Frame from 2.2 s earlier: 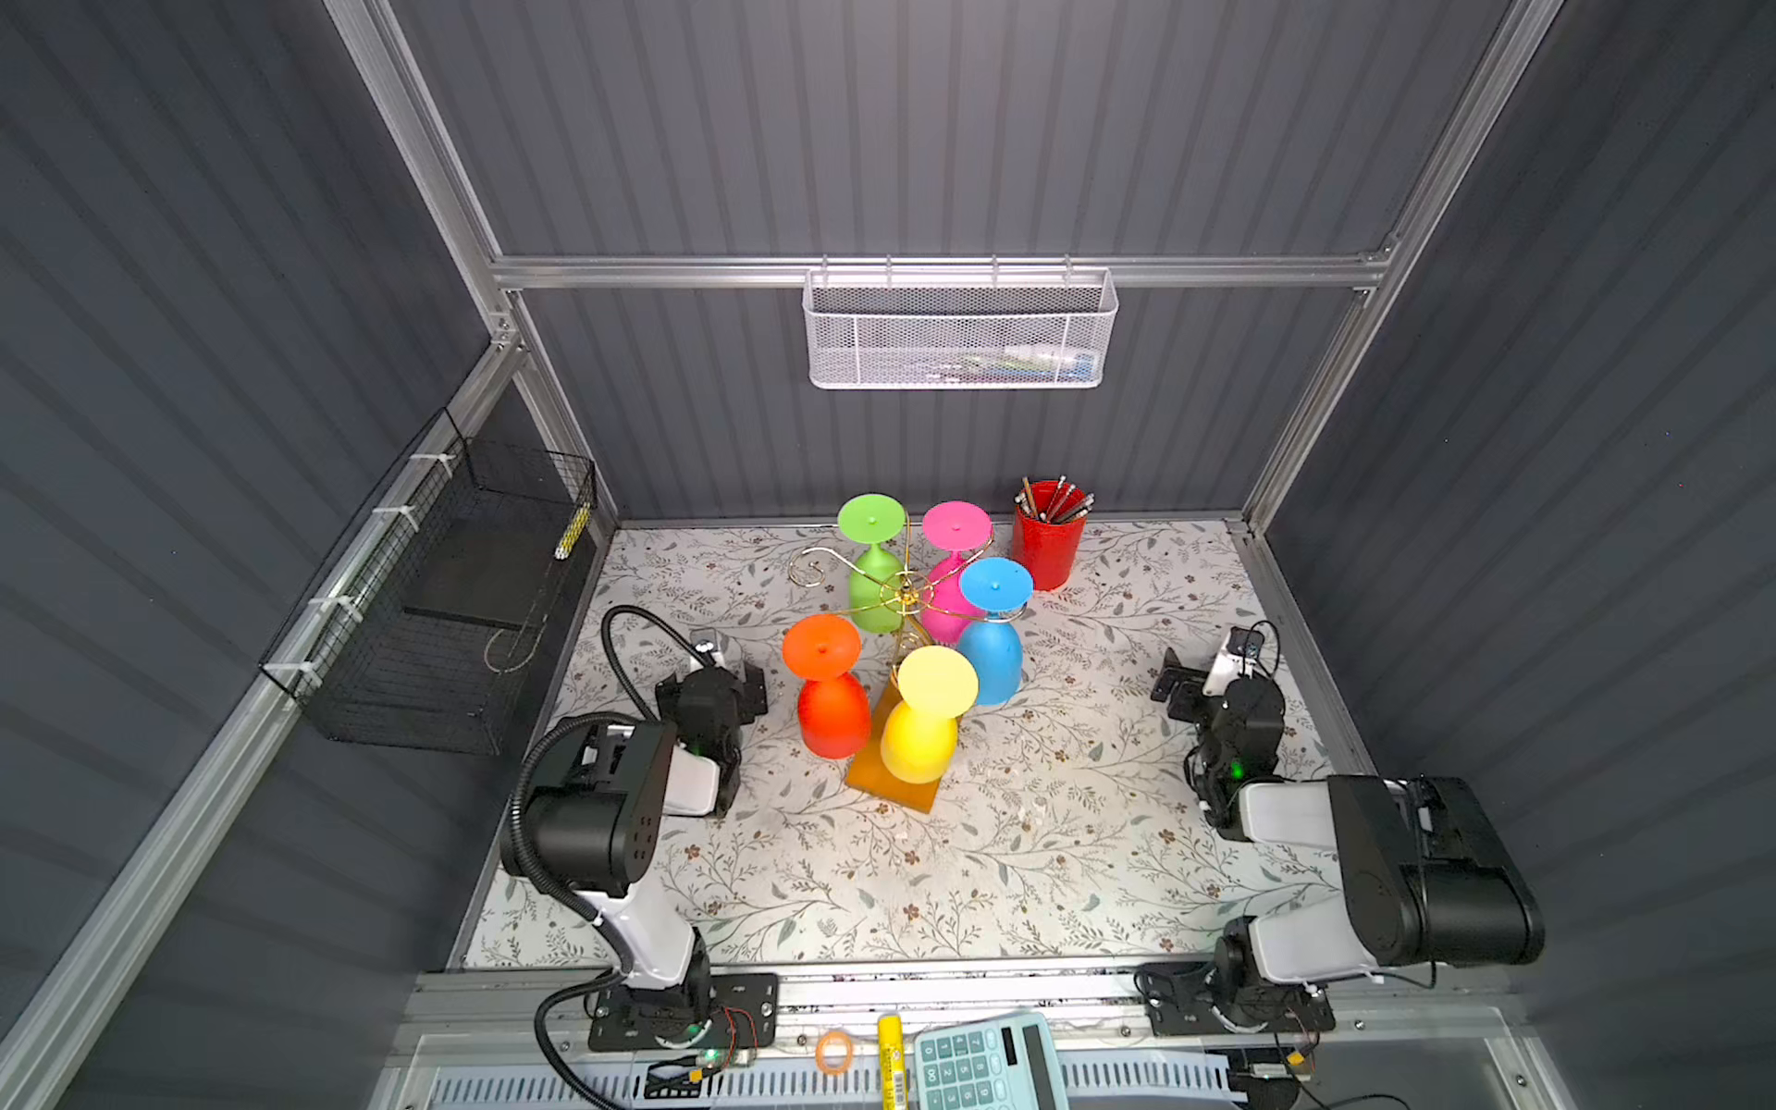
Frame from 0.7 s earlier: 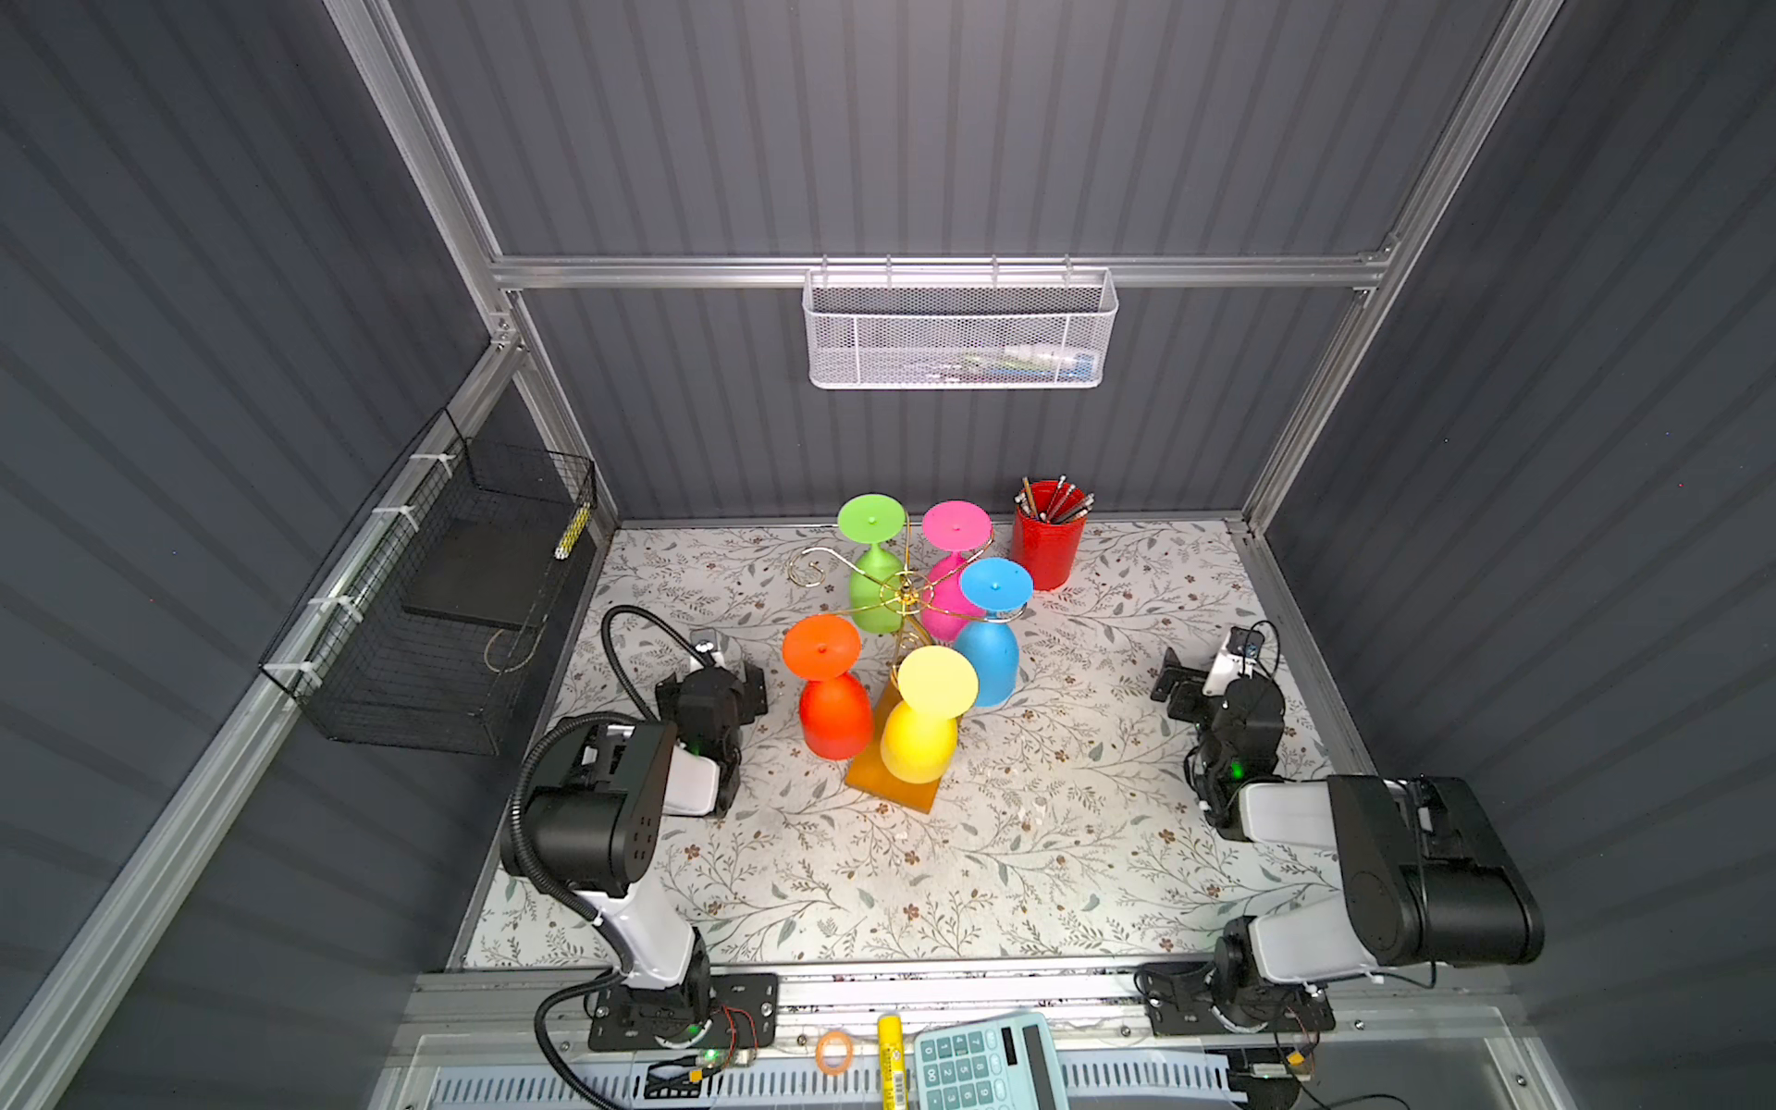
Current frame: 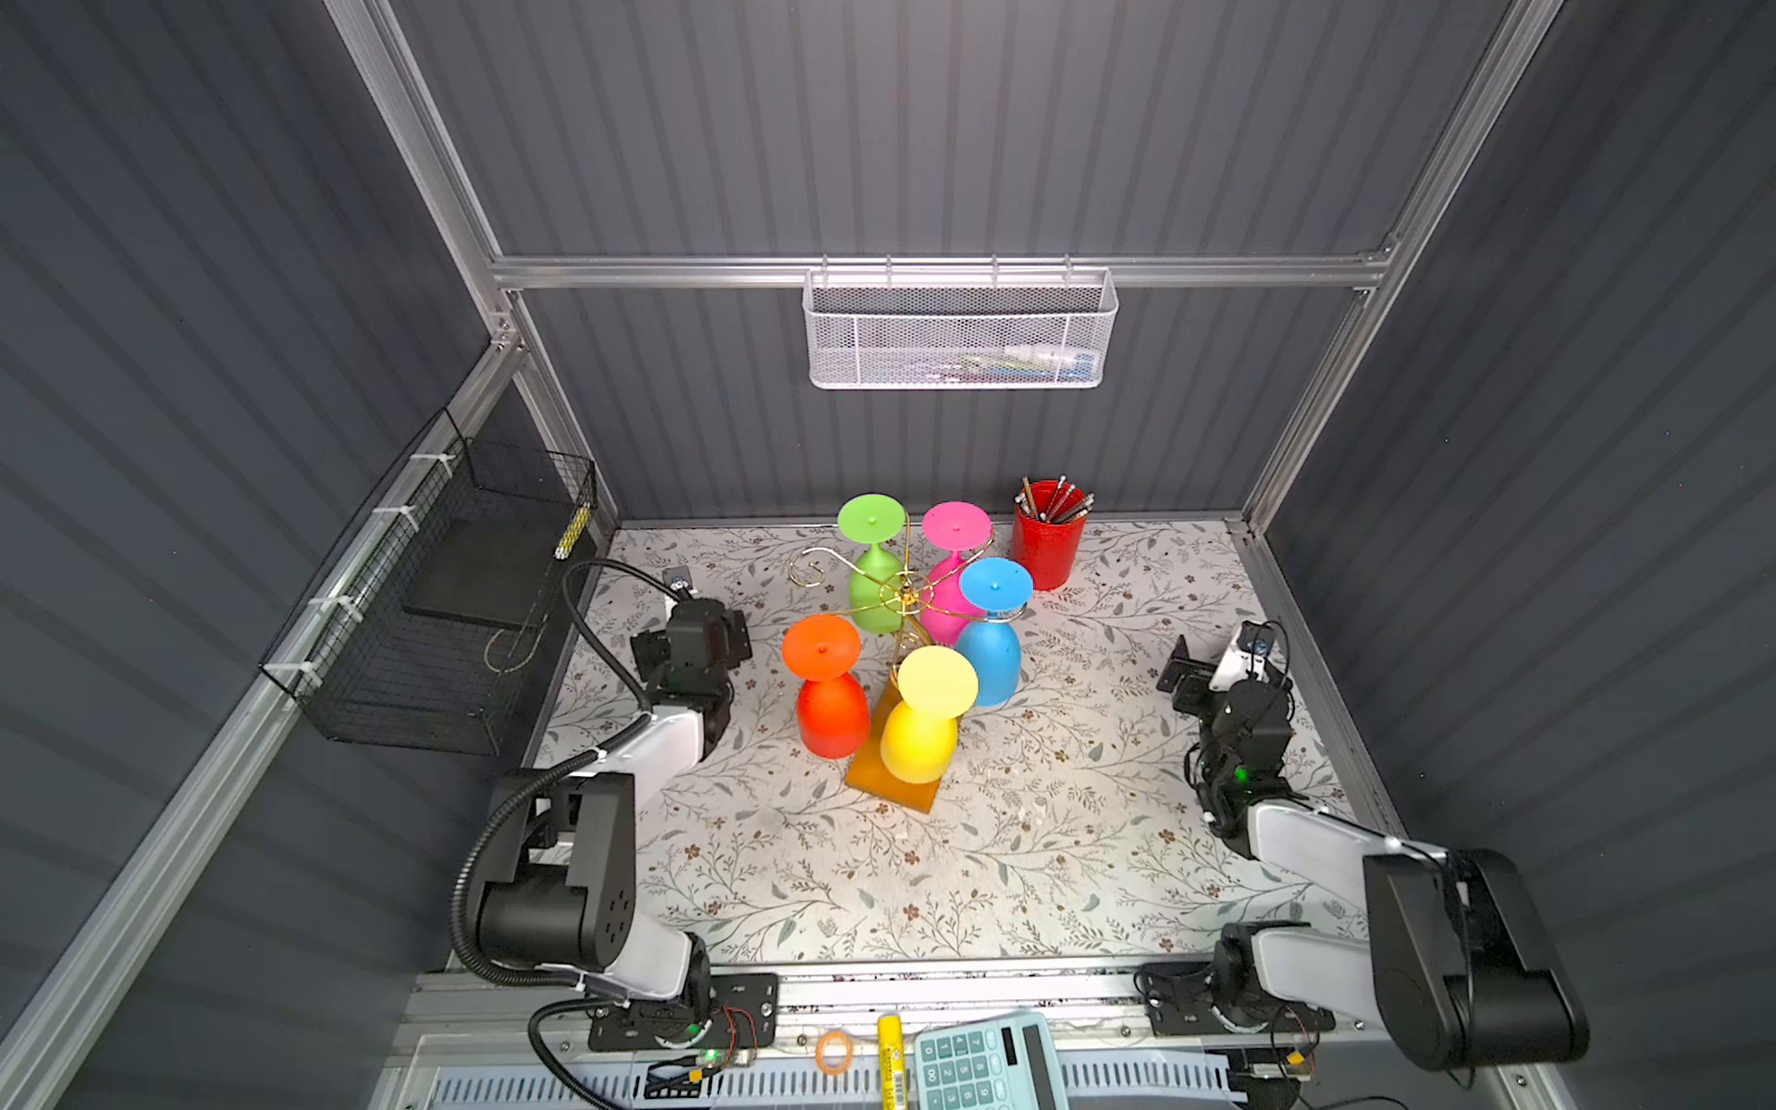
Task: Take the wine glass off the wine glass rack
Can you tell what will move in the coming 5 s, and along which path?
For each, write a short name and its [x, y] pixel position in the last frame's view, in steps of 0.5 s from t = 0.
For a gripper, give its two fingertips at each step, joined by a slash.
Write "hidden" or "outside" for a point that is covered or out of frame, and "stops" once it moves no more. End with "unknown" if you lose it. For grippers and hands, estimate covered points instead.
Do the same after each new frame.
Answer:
pink wine glass: [952, 577] [952, 577] [952, 577] [952, 577] [952, 577] [952, 577] [948, 575] [941, 570] [928, 551] [918, 527] [909, 513]
gold wire rack with wooden base: [905, 680] [905, 680] [905, 680] [905, 680] [905, 680] [905, 680] [895, 675] [883, 665] [871, 637] [862, 606] [856, 589]
red wine glass: [830, 688] [830, 688] [830, 688] [830, 688] [830, 688] [830, 688] [814, 678] [793, 662] [778, 631] [773, 598] [760, 573]
yellow wine glass: [927, 716] [927, 716] [927, 716] [927, 716] [927, 716] [927, 716] [915, 705] [896, 690] [861, 662] [842, 638] [826, 615]
blue wine glass: [991, 633] [991, 633] [991, 633] [991, 633] [991, 633] [991, 633] [980, 634] [965, 633] [944, 610] [930, 580] [916, 565]
green wine glass: [877, 566] [877, 566] [877, 566] [877, 566] [877, 566] [877, 566] [874, 561] [870, 552] [862, 531] [854, 505] [848, 489]
robot's left gripper: [652, 631]/[718, 613] [657, 672]/[724, 648] [709, 768]/[770, 735] [729, 802]/[782, 763] [724, 789]/[776, 747] [712, 777]/[766, 735] [695, 775]/[752, 732] [685, 775]/[744, 731] [672, 785]/[731, 737] stops
robot's right gripper: [1180, 640]/[1255, 657] [1195, 624]/[1252, 665] [1085, 722]/[1124, 745] [997, 795]/[1035, 784] [937, 822]/[973, 793] [912, 828]/[946, 798] [894, 812]/[926, 785] [881, 802]/[913, 776] [865, 775]/[897, 751] [858, 744]/[890, 721] [830, 722]/[863, 700]

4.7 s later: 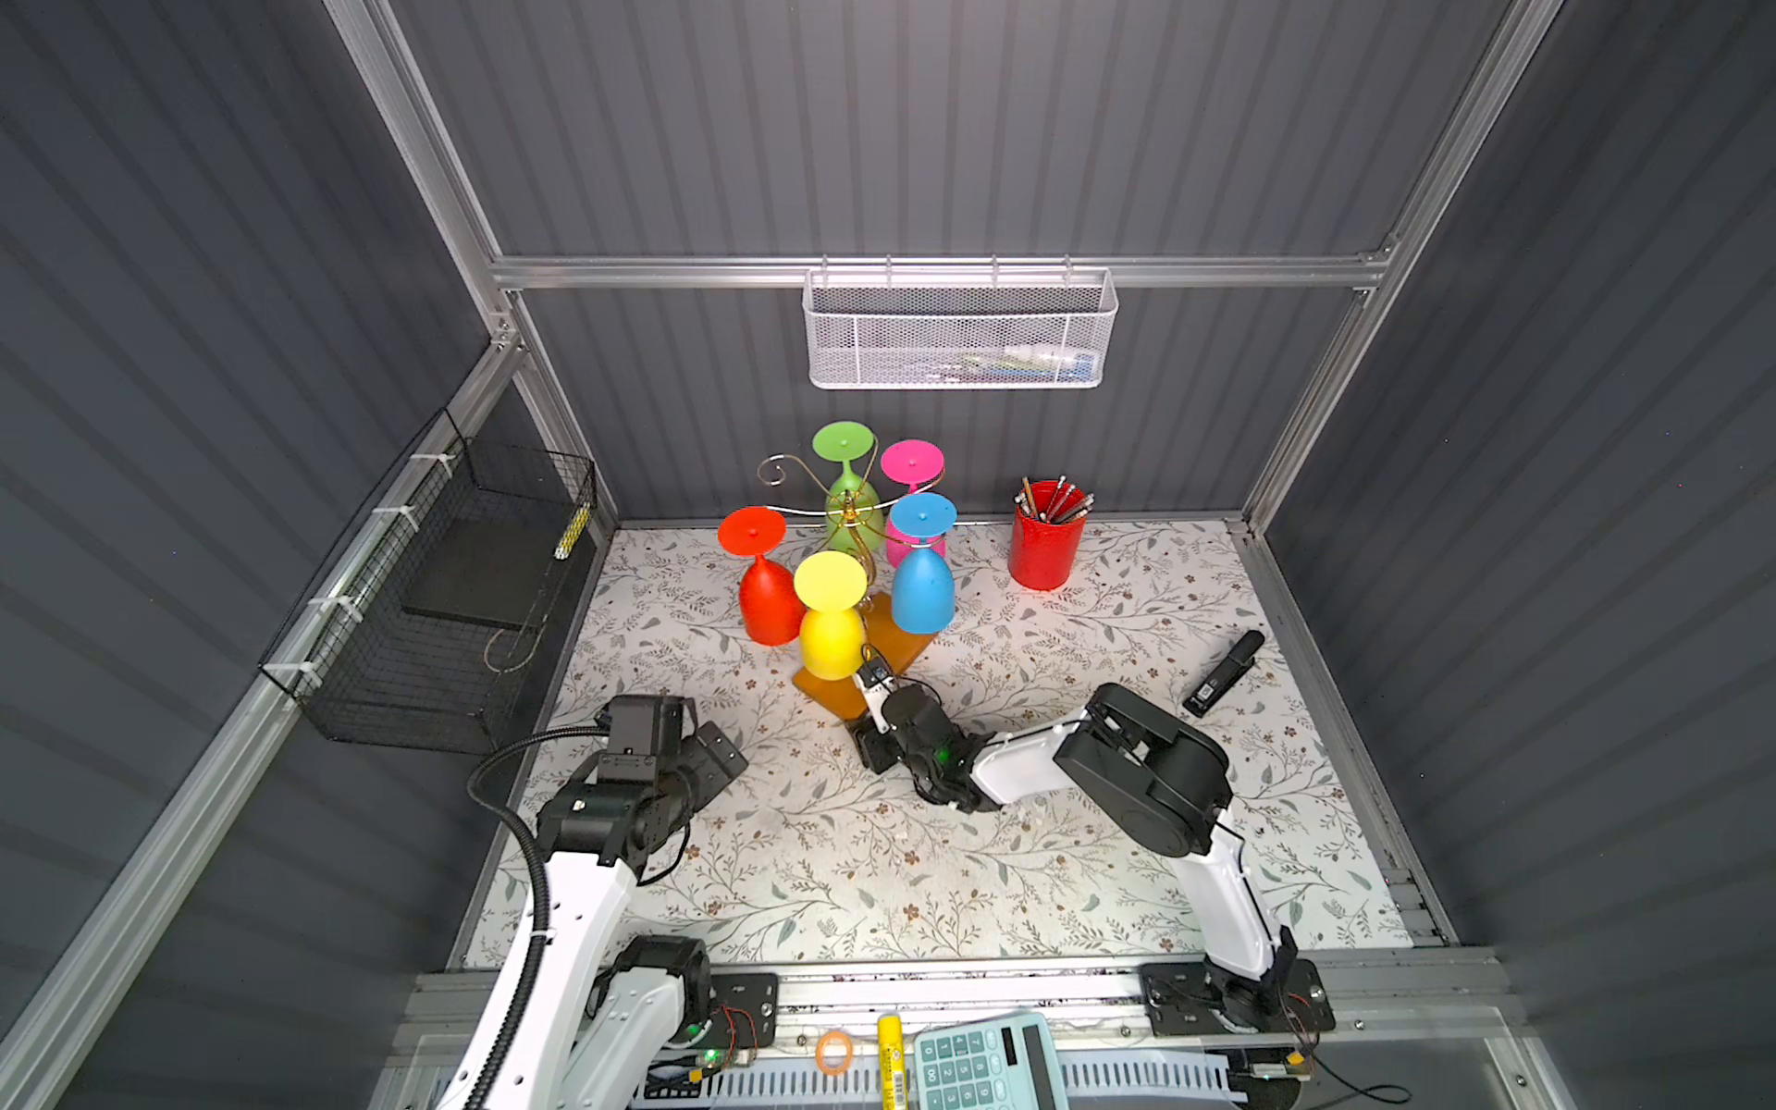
pink wine glass: [910, 513] [909, 512] [907, 511] [907, 511] [907, 511] [907, 511] [900, 513] [890, 513] [875, 513] stops
gold wire rack with wooden base: [857, 591] [854, 588] [852, 586] [852, 586] [852, 586] [852, 586] [844, 567] [830, 553] [819, 544] stops
red wine glass: [763, 577] [757, 569] [752, 563] [752, 563] [752, 563] [752, 563] [734, 540] [729, 511] [734, 482] stops
yellow wine glass: [830, 619] [823, 612] [816, 608] [816, 608] [816, 608] [816, 608] [777, 592] [752, 567] [732, 540] stops
blue wine glass: [921, 566] [912, 565] [907, 563] [907, 563] [907, 563] [907, 563] [876, 563] [853, 561] [824, 552] stops
robot's left gripper: [673, 797]/[729, 746] [689, 798]/[742, 748] [745, 791]/[785, 758] [825, 769]/[853, 755] [855, 742]/[858, 741] [861, 714]/[861, 714] [838, 685]/[838, 685] [815, 669]/[816, 668] [790, 652]/[790, 652] [782, 659]/[783, 658] [743, 715]/[773, 689]
robot's right gripper: [845, 726]/[878, 705] [839, 734]/[874, 709] [905, 783]/[942, 755] [951, 750]/[991, 724] [990, 736]/[1032, 711] [992, 743]/[1034, 716] [994, 745]/[1037, 716] [998, 745]/[1042, 717] [992, 745]/[1038, 715] [990, 736]/[1038, 707] [952, 648]/[999, 636]

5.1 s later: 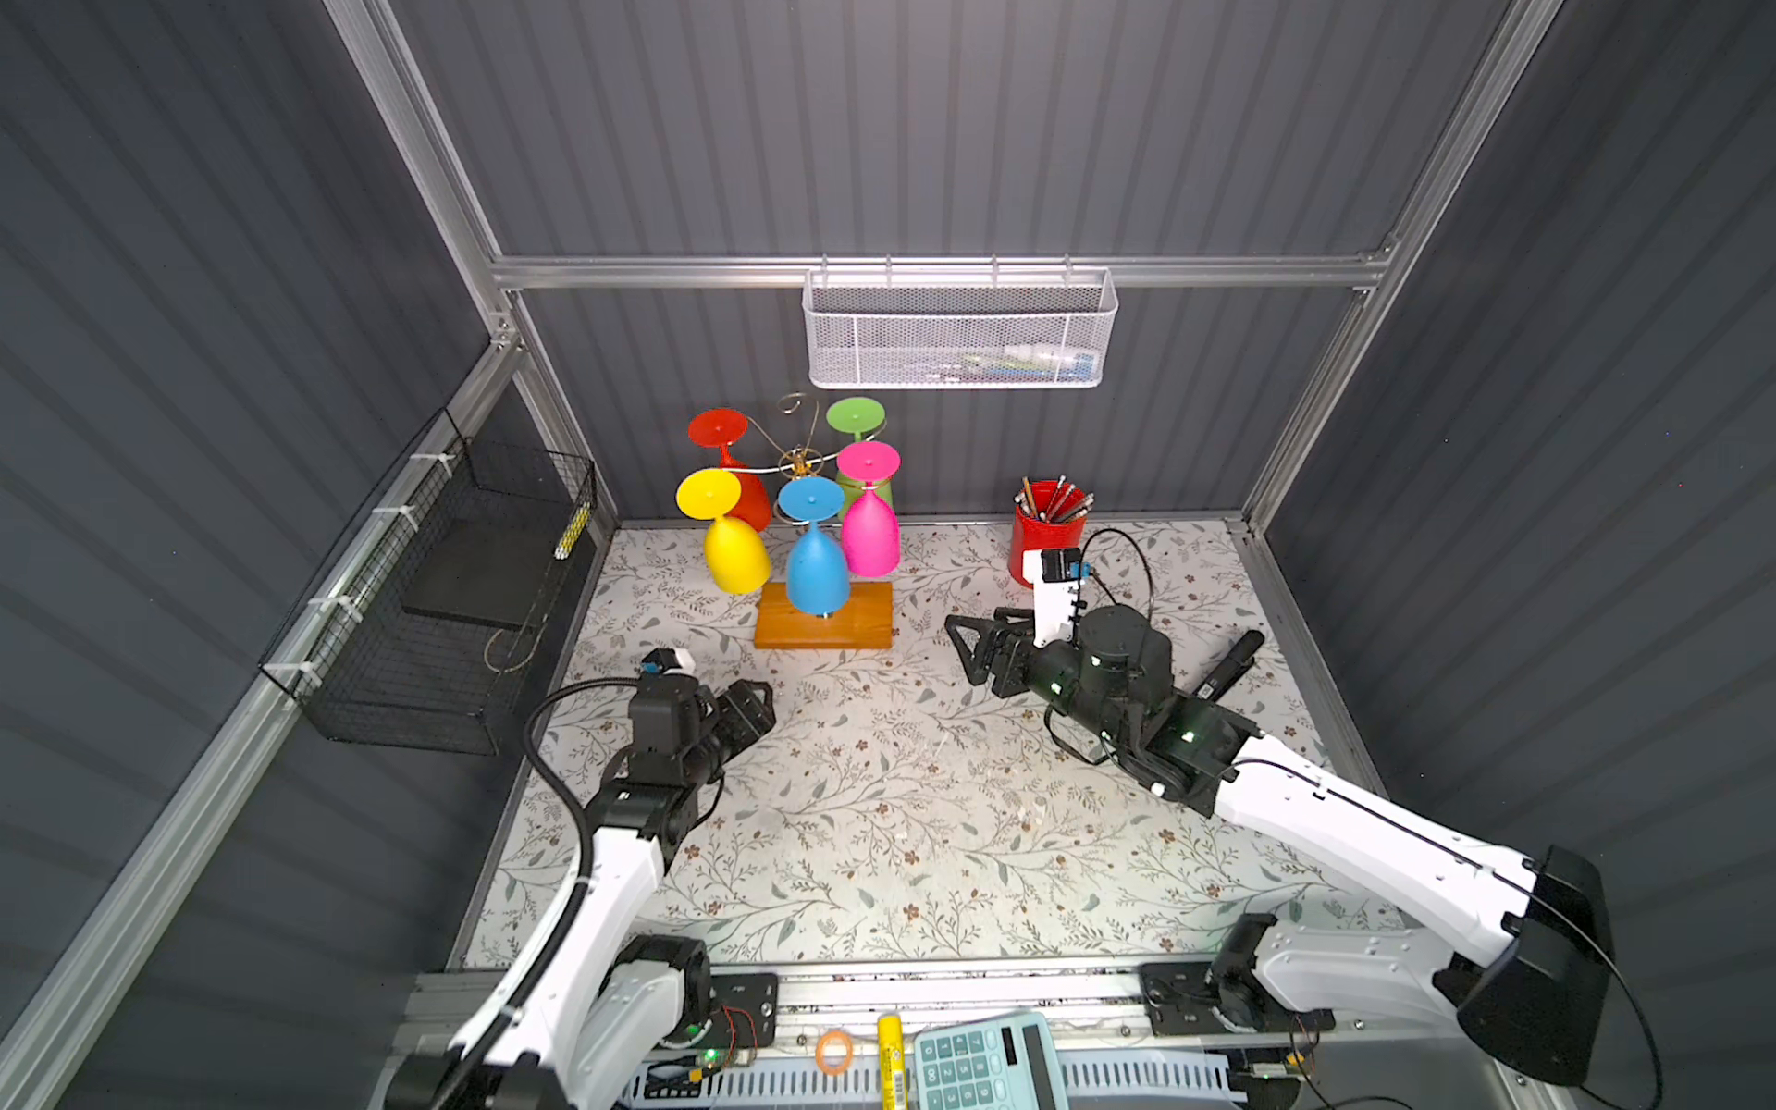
robot's left gripper: [731, 711]/[769, 685] [735, 597]/[792, 591] [754, 534]/[818, 549] [761, 557]/[830, 586] stops
robot's right gripper: [948, 621]/[994, 614] [931, 529]/[966, 540] [916, 472]/[936, 496] [900, 454]/[915, 475] [890, 462]/[904, 481] [886, 453]/[899, 470] [885, 446]/[896, 460] stops

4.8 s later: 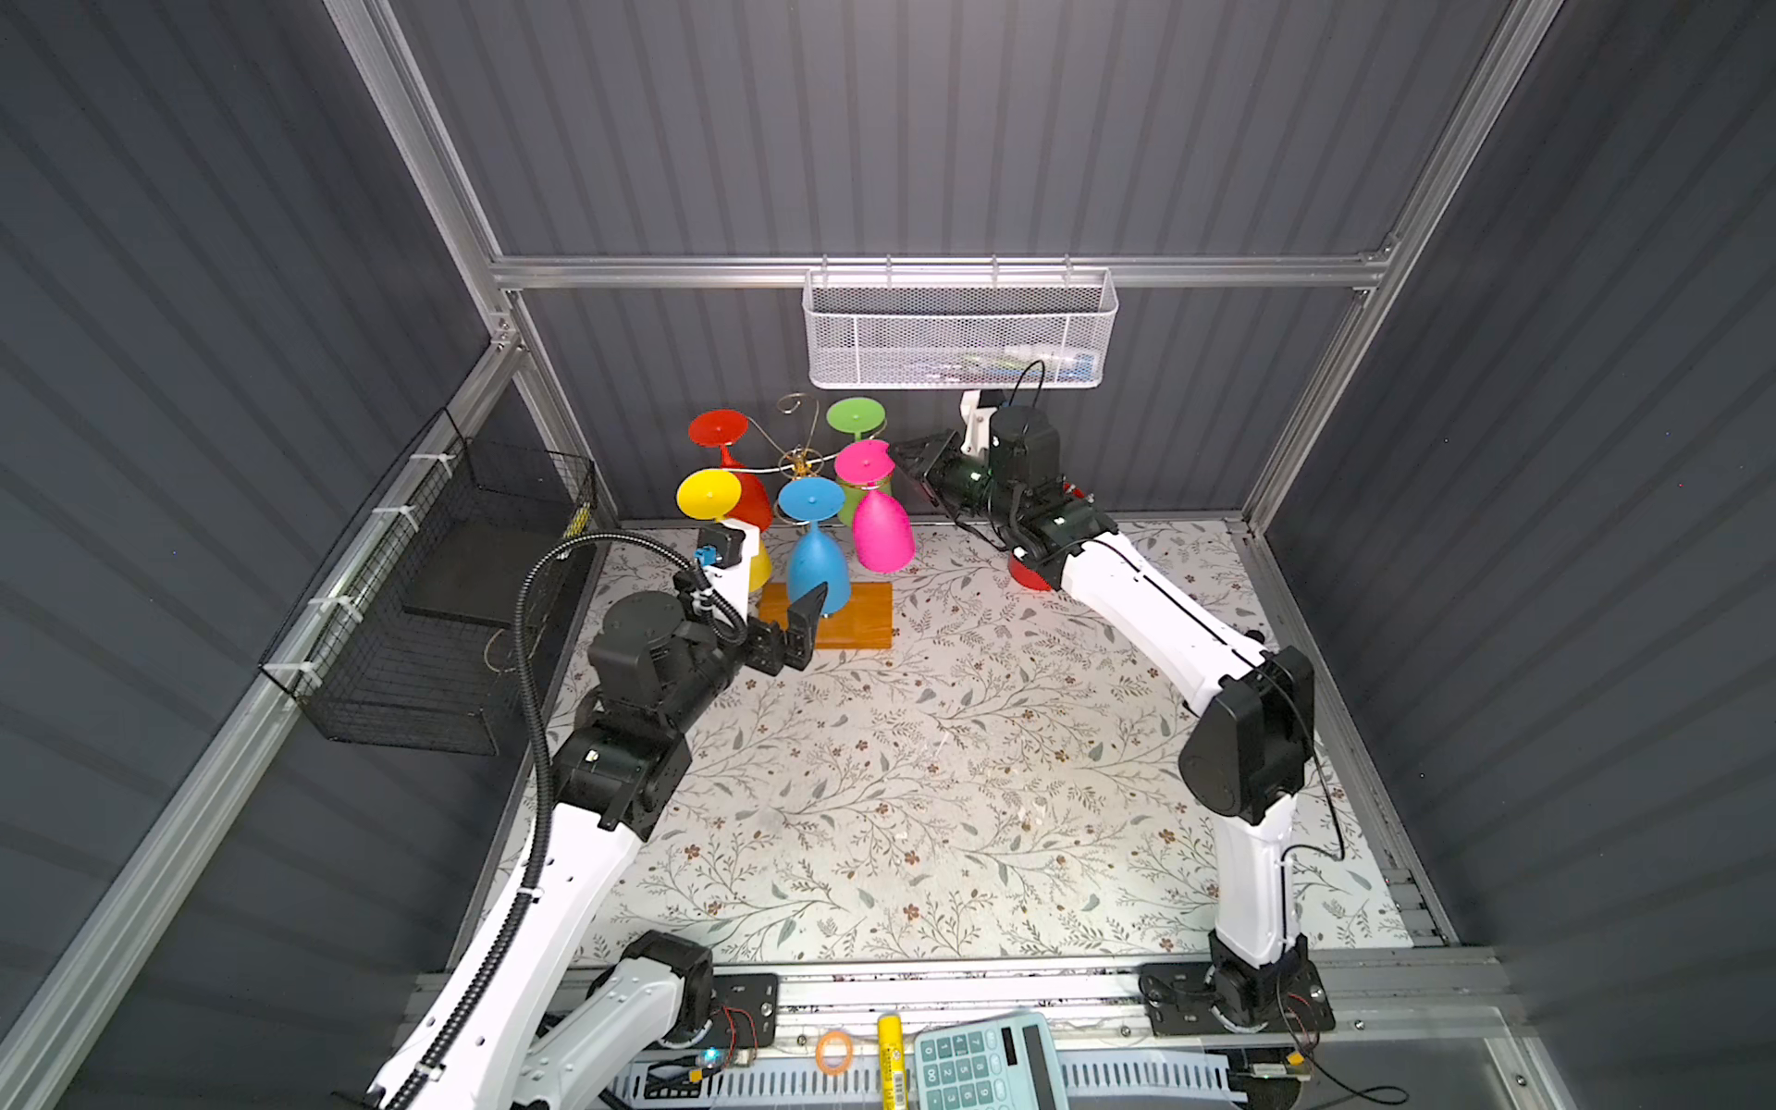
pink wine glass: [877, 508] [872, 503] [874, 500] [886, 498] [891, 502] [882, 499] [869, 495] [864, 492] [873, 481] [882, 469] [919, 463]
robot's right gripper: [885, 449]/[890, 456] [880, 455]/[883, 458] [880, 450]/[882, 454] [886, 449]/[888, 452] [897, 450]/[899, 452] [885, 457]/[887, 459] [868, 441]/[870, 443] [855, 437]/[856, 438] [860, 423]/[861, 424] [882, 420]/[883, 422] [924, 416]/[925, 418]

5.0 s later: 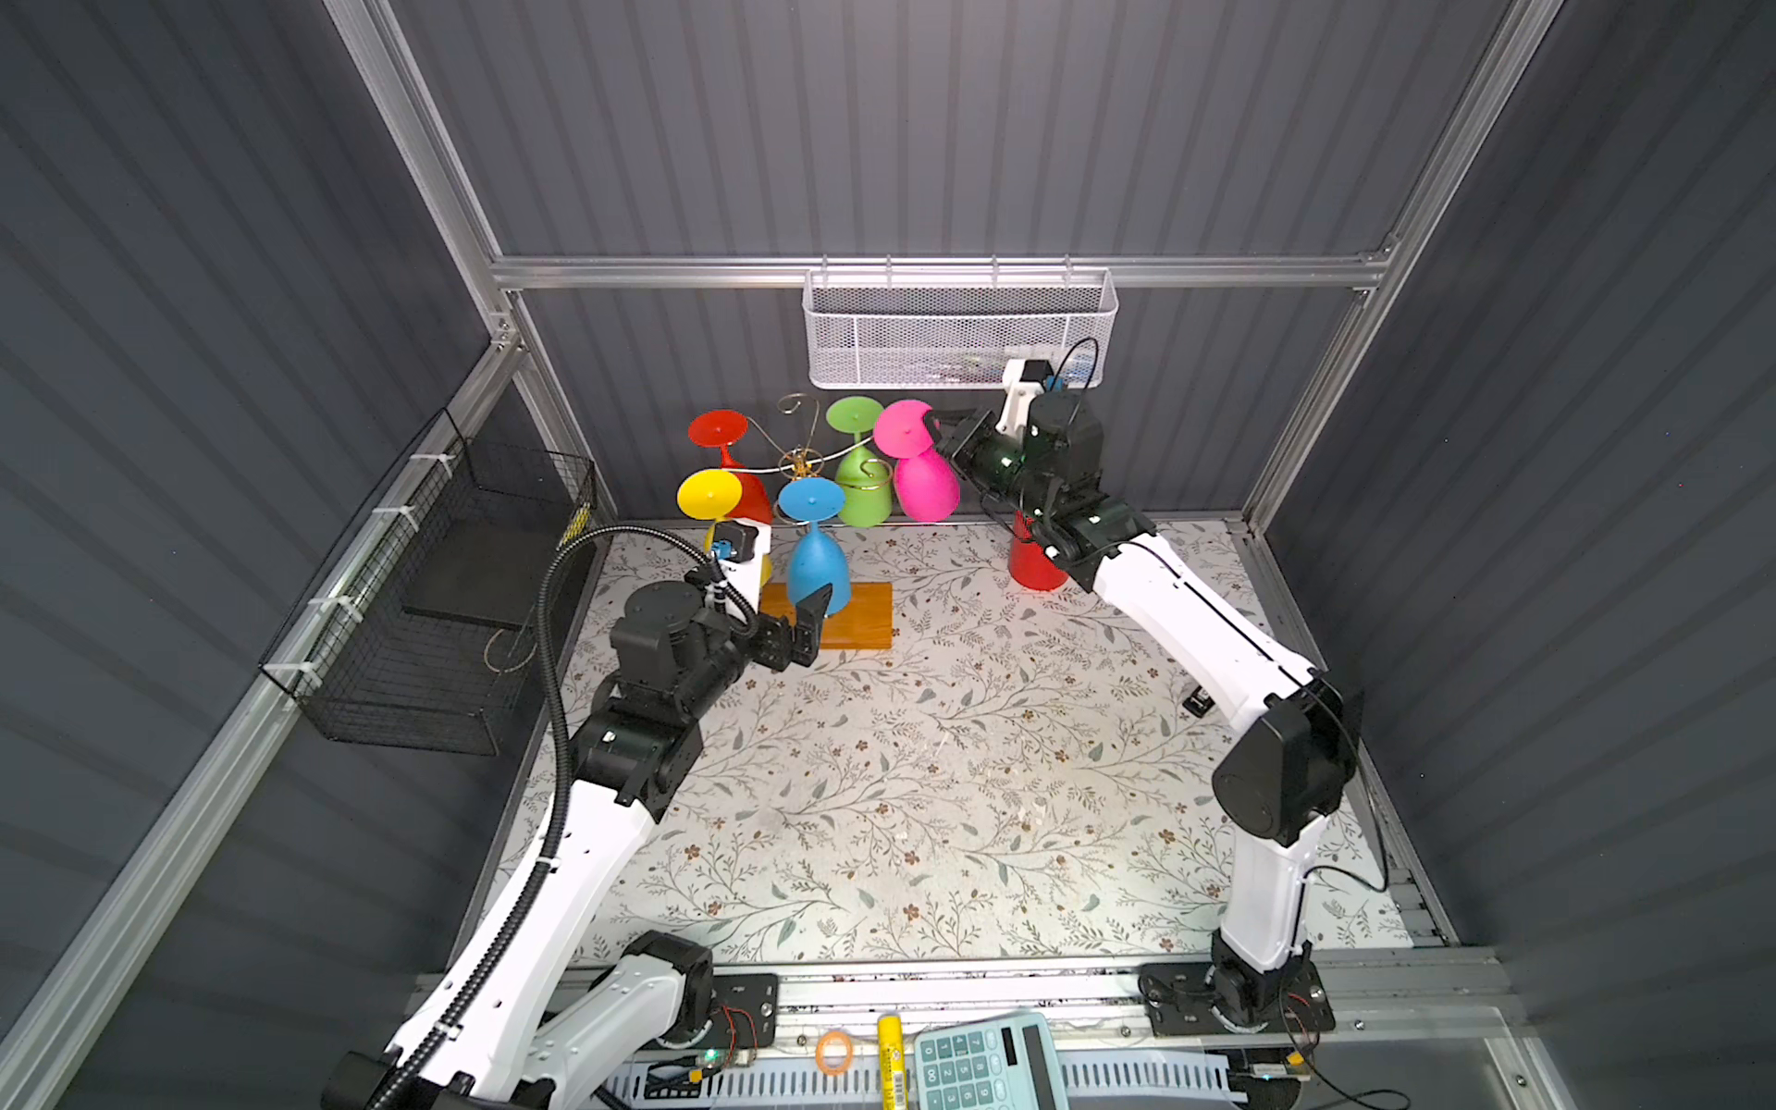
pink wine glass: [919, 463] [972, 529] [991, 624] [949, 670] [928, 687] [916, 685] [891, 693] [877, 688] stops
robot's left gripper: [755, 562]/[828, 587] [765, 566]/[836, 590] [744, 590]/[814, 582] [717, 709]/[770, 668] [749, 775]/[792, 722] [787, 779]/[813, 726] [814, 767]/[830, 717] [818, 756]/[827, 718] [820, 755]/[824, 733] stops
robot's right gripper: [924, 416]/[925, 418] [972, 482]/[974, 483] [982, 606]/[984, 606] [922, 714]/[924, 712] [885, 750]/[887, 747] [872, 752]/[874, 749] [852, 769]/[853, 766] [833, 768]/[834, 765] [825, 767]/[826, 764] stops

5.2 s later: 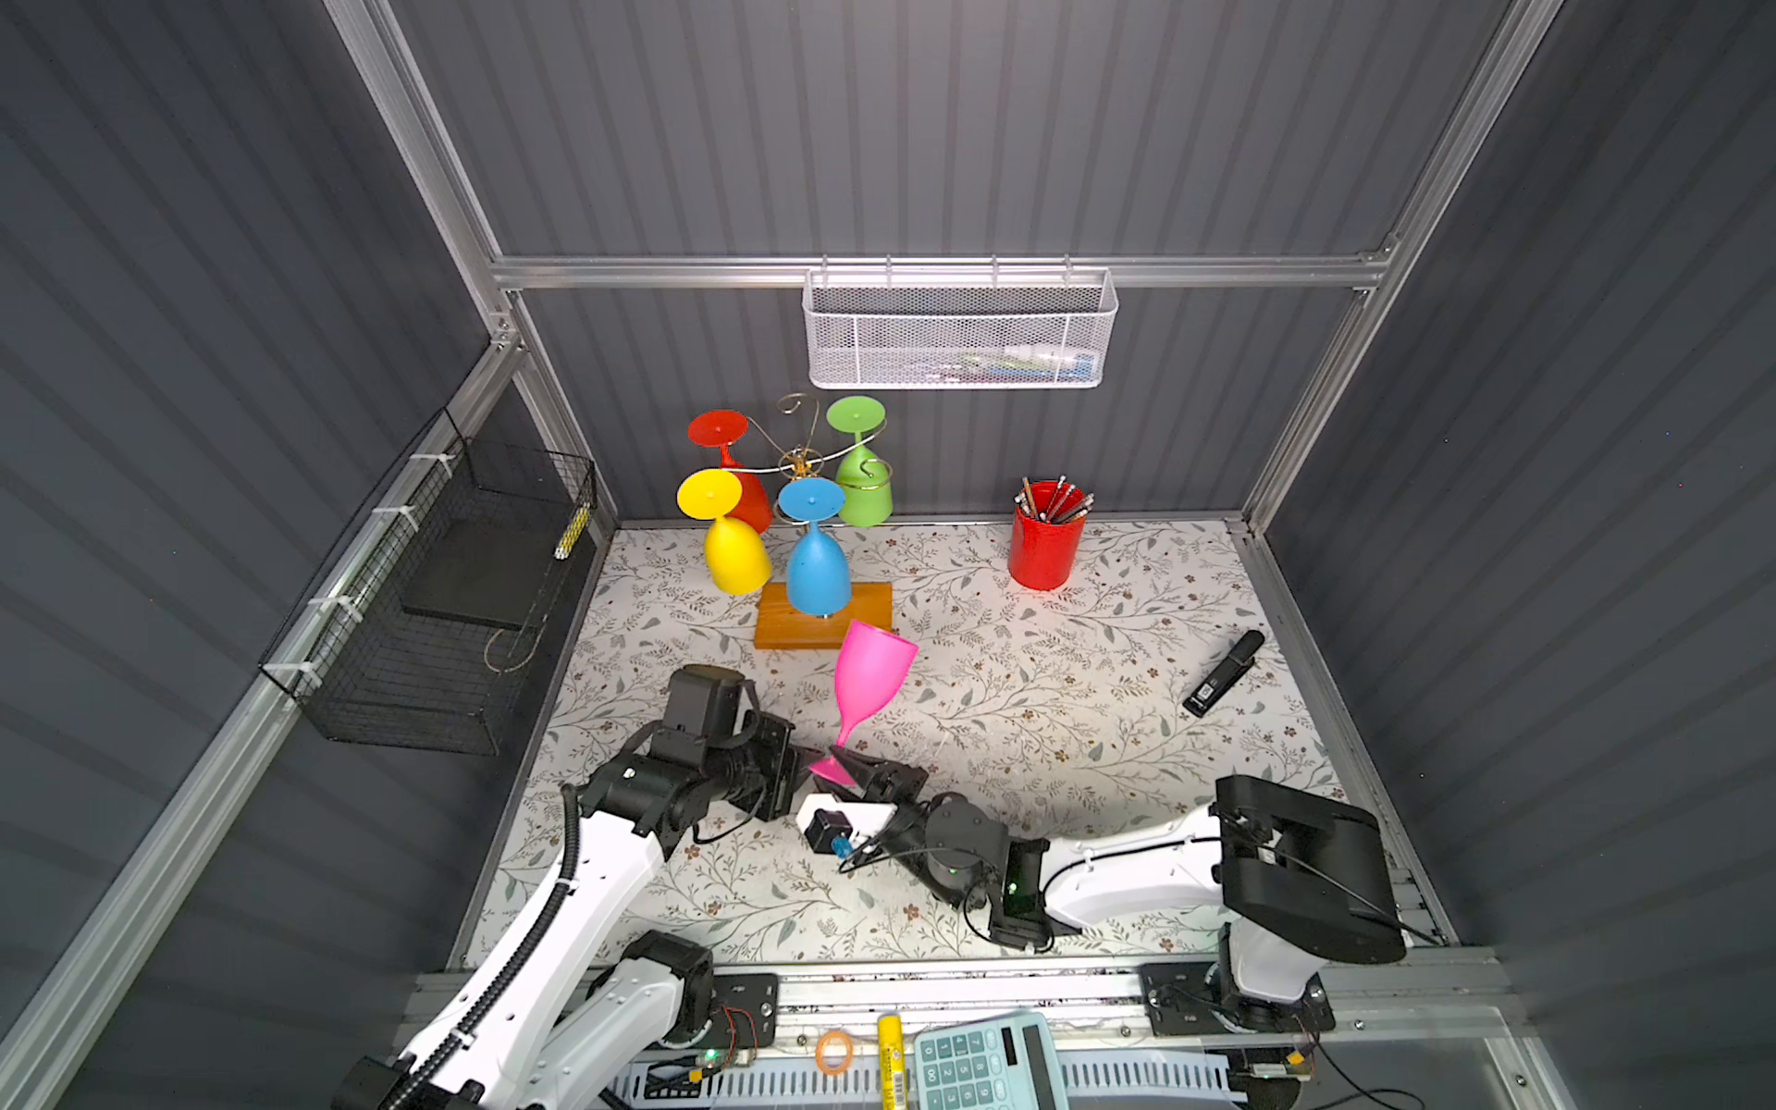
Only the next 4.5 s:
pink wine glass: [866, 697] [868, 698] [890, 691] [899, 680] [899, 680] [898, 680] [894, 678] [992, 646] [1071, 600] [1130, 556]
robot's left gripper: [823, 752]/[824, 750] [829, 751]/[829, 750] [849, 728]/[849, 727] [854, 704]/[854, 703] [859, 698]/[860, 697] [859, 698]/[860, 697] [854, 699]/[855, 698] [838, 710]/[863, 681] [829, 722]/[862, 695] [827, 723]/[863, 696]
robot's right gripper: [815, 777]/[830, 748] [868, 783]/[899, 732] [936, 700]/[970, 668] [914, 670]/[947, 652] [889, 671]/[920, 656] [888, 673]/[903, 665] [887, 661]/[889, 660] [979, 636]/[981, 635] [1099, 589]/[1101, 589] [1128, 534]/[1130, 534]

